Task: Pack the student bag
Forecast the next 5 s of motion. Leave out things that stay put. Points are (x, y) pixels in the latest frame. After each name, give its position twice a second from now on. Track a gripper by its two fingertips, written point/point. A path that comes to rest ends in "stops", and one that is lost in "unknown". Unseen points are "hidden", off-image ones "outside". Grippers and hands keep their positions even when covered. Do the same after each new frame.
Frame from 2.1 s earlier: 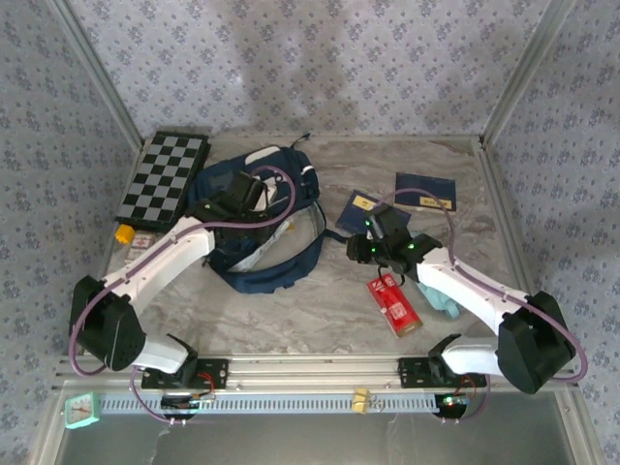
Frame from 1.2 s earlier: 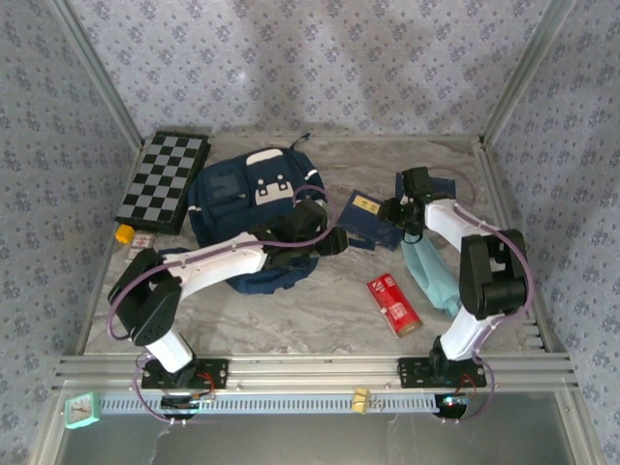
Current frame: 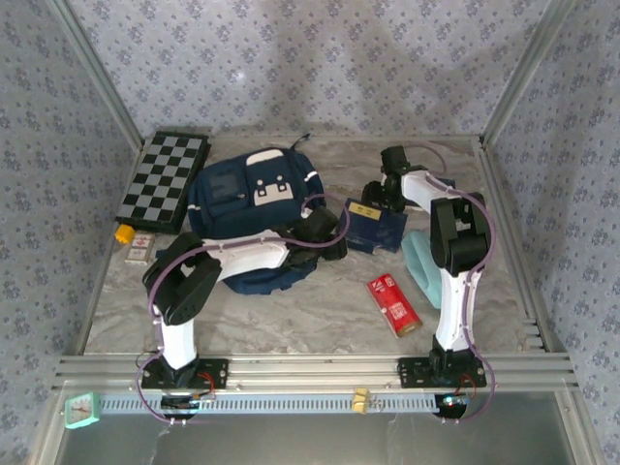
blue book with yellow label: (373, 226) (358, 243) (356, 245) (356, 244) (356, 244) (356, 246) (355, 246) (355, 245) (355, 245) (355, 242) (363, 227)
left gripper: (343, 246)/(341, 250) (341, 257)/(338, 260) (347, 250)/(344, 253) (344, 249)/(341, 252) (343, 249)/(340, 252) (343, 249)/(340, 252) (343, 249)/(340, 252) (343, 249)/(340, 252) (343, 249)/(340, 252) (342, 248)/(339, 251) (339, 218)/(336, 225)
right gripper: (363, 196)/(369, 203) (358, 228)/(368, 238) (367, 235)/(375, 246) (363, 237)/(373, 248) (360, 234)/(373, 246) (362, 237)/(377, 250) (362, 242)/(377, 254) (364, 241)/(377, 250) (367, 239)/(376, 247) (369, 238)/(375, 244) (372, 225)/(375, 229)

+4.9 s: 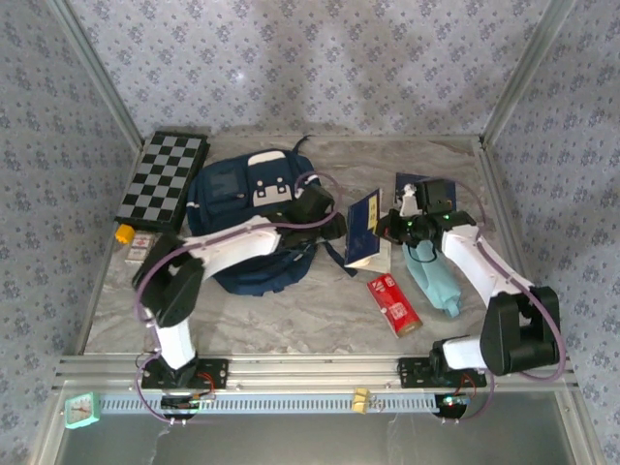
blue book with yellow label: (365, 232) (355, 210) (332, 189) (321, 182) (324, 183) (325, 184) (337, 181) (336, 181) (342, 189) (349, 199) (355, 209)
left gripper: (346, 224)/(343, 230) (311, 195)/(306, 206) (323, 188)/(312, 201) (321, 191)/(318, 195) (319, 194)/(317, 197) (320, 195)/(317, 198) (330, 191)/(327, 194) (330, 193)/(327, 196) (324, 202)/(320, 208) (314, 216)/(309, 223) (302, 231)/(296, 236)
right gripper: (374, 229)/(377, 232) (364, 211)/(367, 214) (347, 192)/(350, 195) (340, 192)/(343, 195) (344, 194)/(347, 197) (343, 196)/(367, 211) (340, 189)/(366, 210) (347, 193)/(358, 203) (356, 200)/(359, 204) (363, 209)/(365, 212) (368, 217)/(371, 220)

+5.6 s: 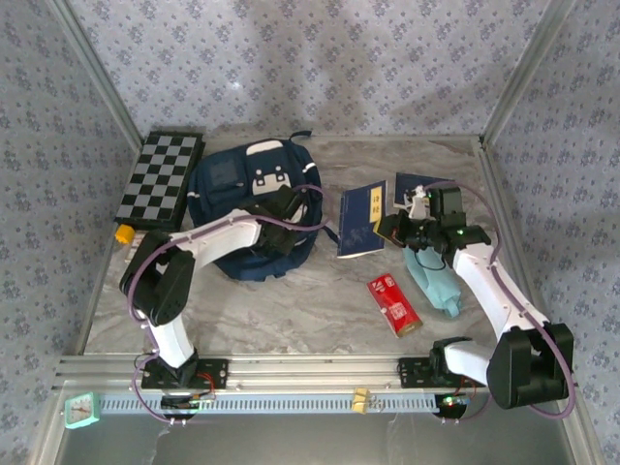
navy backpack: (256, 208) (262, 210) (268, 211) (270, 212) (270, 212) (269, 215) (269, 220) (271, 223) stops
blue book with yellow label: (362, 220) (368, 219) (373, 219) (375, 220) (376, 221) (356, 229) (316, 236) (294, 231) (284, 229) (280, 229) (275, 229)
left gripper: (289, 248)/(282, 252) (303, 245)/(295, 248) (318, 242)/(309, 244) (322, 242)/(315, 243) (320, 245)/(316, 246) (313, 223)/(310, 225) (302, 208)/(298, 210) (295, 213)/(291, 215) (291, 214)/(287, 216) (287, 215)/(283, 217) (283, 217)/(279, 219)
right gripper: (374, 228)/(377, 231) (379, 228)/(382, 231) (384, 228)/(387, 231) (387, 228)/(390, 231) (388, 229)/(391, 232) (367, 237)/(370, 239) (330, 241)/(333, 243) (310, 239)/(312, 242) (294, 239)/(297, 243) (288, 243)/(291, 250) (286, 247)/(291, 259)

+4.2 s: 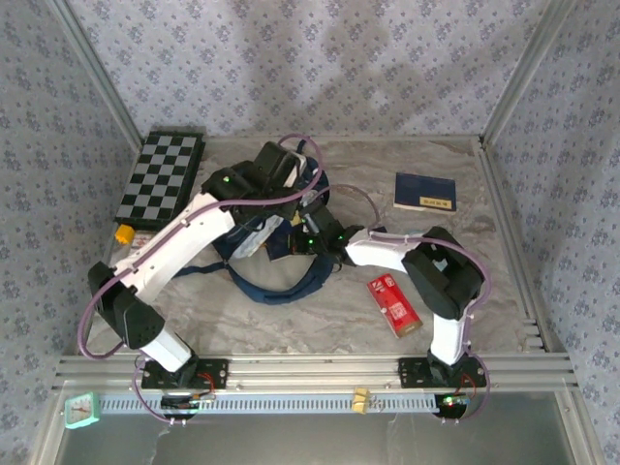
blue book with yellow label: (283, 229) (278, 229) (273, 228) (269, 227) hidden hidden hidden hidden hidden hidden hidden
blue book with yellow label: (425, 193) (425, 193) (425, 193) (425, 193) (425, 193) (425, 193) (421, 193) (401, 191) (381, 190) (365, 190) (362, 193)
left gripper: (290, 214)/(286, 216) (285, 216)/(281, 218) (280, 219)/(276, 221) (276, 230)/(272, 234) (292, 239)/(288, 247) (317, 227)/(314, 235) (338, 218)/(335, 225) (339, 216)/(336, 223) (339, 214)/(337, 221) (340, 213)/(337, 219) (340, 210)/(338, 216)
right gripper: (289, 240)/(292, 244) (287, 245)/(291, 253) (287, 242)/(290, 261) (301, 219)/(301, 258) (364, 211)/(369, 234) (427, 189)/(438, 203) (434, 178)/(456, 199) (411, 184)/(433, 204) (388, 190)/(410, 208) (370, 195)/(391, 211) (368, 197)/(390, 211)

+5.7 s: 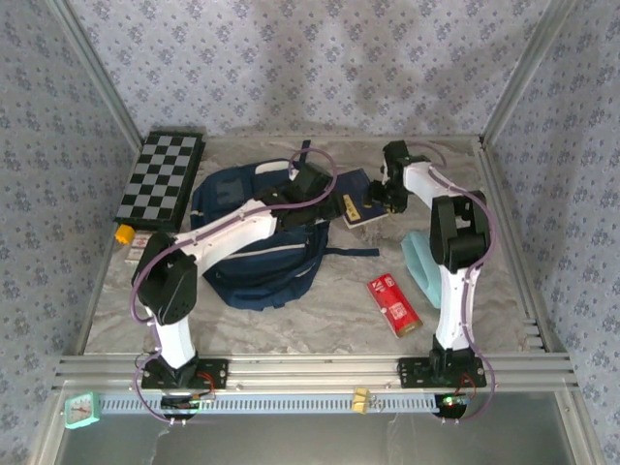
blue book with yellow label: (358, 198) (359, 200) (360, 203) (359, 203) (354, 200) (352, 197) (351, 194) (351, 193) (375, 162) (343, 147) (331, 138)
left gripper: (341, 206)/(338, 212) (344, 209)/(340, 214) (346, 212)/(343, 217) (347, 214)/(343, 218) (346, 213)/(342, 216) (346, 213)/(342, 216) (346, 213)/(342, 217) (346, 213)/(342, 217) (336, 183)/(331, 191) (314, 161)/(298, 199) (315, 154)/(304, 179)
right gripper: (365, 201)/(388, 211) (364, 203)/(388, 215) (363, 206)/(388, 219) (362, 205)/(386, 218) (362, 198)/(381, 211) (361, 196)/(378, 208) (359, 198)/(376, 208) (367, 197)/(372, 201) (385, 173)/(387, 177) (348, 166)/(351, 170) (336, 162)/(339, 166)

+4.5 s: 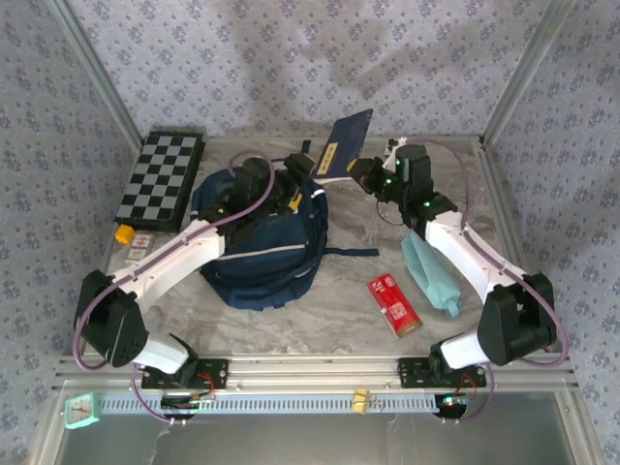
blue book with yellow label: (343, 147) (331, 138) (319, 129) (303, 129) (300, 142) (319, 160) (328, 167) (335, 167) (356, 181) (377, 204) (382, 205)
left gripper: (314, 161)/(298, 199) (315, 154)/(304, 179) (315, 146)/(310, 159) (307, 142)/(304, 149) (299, 152)/(297, 157) (305, 172)/(302, 176) (310, 178)/(307, 181) (310, 178)/(306, 185) (307, 207)/(301, 219) (304, 260)/(294, 271) (297, 273)/(286, 283)
right gripper: (348, 166)/(351, 170) (336, 162)/(339, 166) (324, 158)/(326, 162) (325, 155)/(335, 172) (346, 151)/(362, 177) (362, 147)/(377, 169) (352, 151)/(365, 167) (360, 150)/(365, 156) (381, 165)/(384, 169) (402, 191)/(405, 195) (407, 193)/(410, 196)

